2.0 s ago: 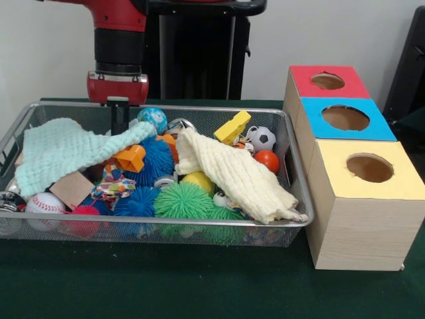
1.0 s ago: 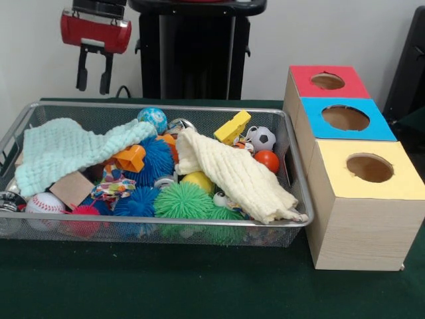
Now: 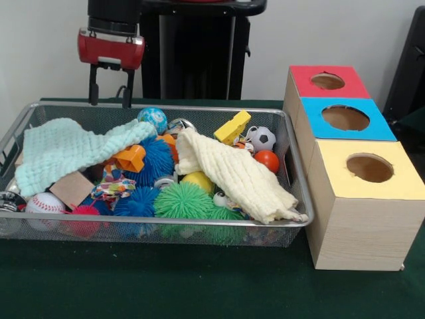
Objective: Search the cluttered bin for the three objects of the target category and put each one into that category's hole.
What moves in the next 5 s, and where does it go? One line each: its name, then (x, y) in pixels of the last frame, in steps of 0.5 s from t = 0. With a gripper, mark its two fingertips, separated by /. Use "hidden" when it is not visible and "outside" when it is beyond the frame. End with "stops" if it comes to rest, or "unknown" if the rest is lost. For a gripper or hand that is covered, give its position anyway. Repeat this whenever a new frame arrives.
mint green cloth: (73, 150) (73, 150) (73, 150) (71, 152) (70, 154) (70, 153) (71, 150) (81, 138) (105, 123) (144, 115) (182, 117)
long orange toy brick: (121, 154) (121, 154) (121, 155) (120, 161) (122, 171) (122, 177) (124, 176) stops
gripper: (119, 107)/(94, 104) (122, 122)/(98, 121) (119, 131)/(96, 130) (118, 146)/(94, 145) (118, 168)/(95, 167) (101, 176)/(101, 176) (94, 162)/(94, 162) (88, 117)/(88, 117) (106, 91)/(106, 91) (145, 79)/(145, 79) (186, 76)/(186, 76)

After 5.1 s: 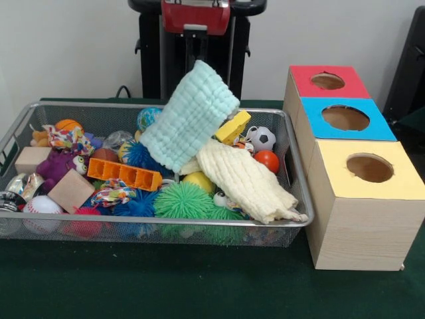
mint green cloth: (189, 118) (194, 120) (197, 125) (199, 130) (200, 134) (199, 138) stops
gripper: (192, 76)/(192, 76) (200, 82)/(200, 82) (205, 90)/(205, 90) (215, 98)/(215, 98) (226, 102)/(205, 102) (209, 93)/(186, 93) (171, 78)/(148, 77) (185, 85)/(162, 84) (196, 96)/(174, 96) (157, 97)/(135, 96) (136, 99)/(114, 98)

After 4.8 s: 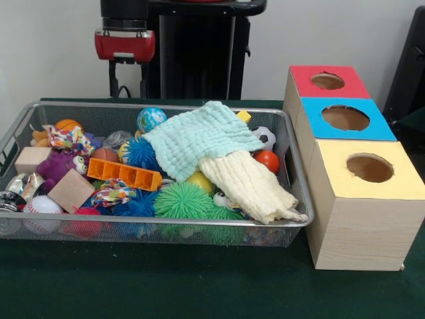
gripper: (139, 97)/(118, 96) (142, 103)/(120, 103) (150, 113)/(128, 113) (133, 117)/(111, 118) (137, 122)/(115, 124) (153, 134)/(132, 136) (142, 139)/(120, 141) (130, 137)/(108, 138) (125, 133)/(104, 134) (118, 126)/(97, 127) (119, 122)/(99, 123)

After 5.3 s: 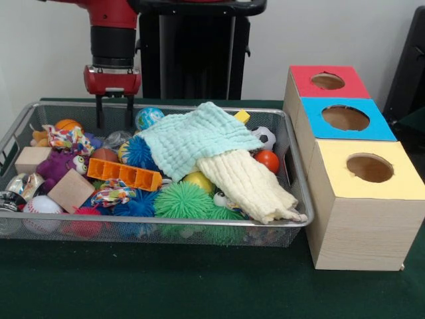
gripper: (122, 127)/(102, 128) (120, 132)/(100, 132) (108, 134)/(88, 133) (106, 135)/(86, 135) (105, 133)/(84, 133) (108, 127)/(87, 126) (117, 124)/(96, 123) (126, 126)/(106, 126) (130, 129)/(110, 130) (122, 129)/(101, 129) (118, 124)/(97, 123)

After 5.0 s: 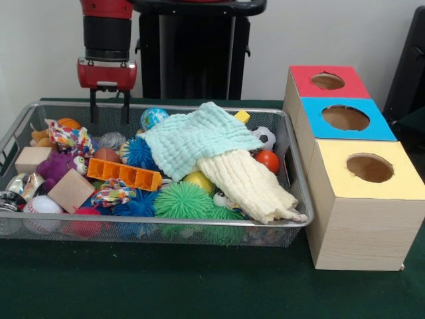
gripper: (118, 124)/(97, 124) (126, 124)/(104, 124) (133, 126)/(111, 126) (132, 127)/(110, 127) (129, 128)/(106, 129) (135, 132)/(112, 133) (143, 135)/(120, 136) (122, 136)/(99, 136) (112, 136)/(89, 136) (142, 138)/(120, 139) (137, 137)/(115, 138)

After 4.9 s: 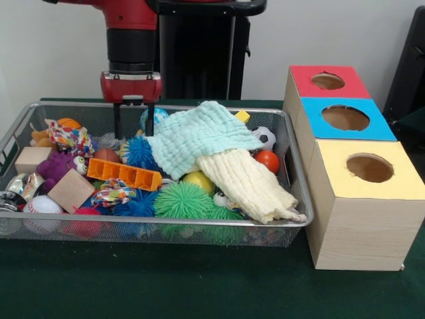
gripper: (142, 137)/(120, 138) (114, 132)/(91, 132) (118, 129)/(97, 128) (126, 127)/(104, 127) (121, 126)/(100, 126) (120, 125)/(98, 125) (132, 126)/(112, 126) (135, 128)/(114, 129) (124, 129)/(104, 129) (123, 129)/(103, 129) (132, 130)/(112, 131)

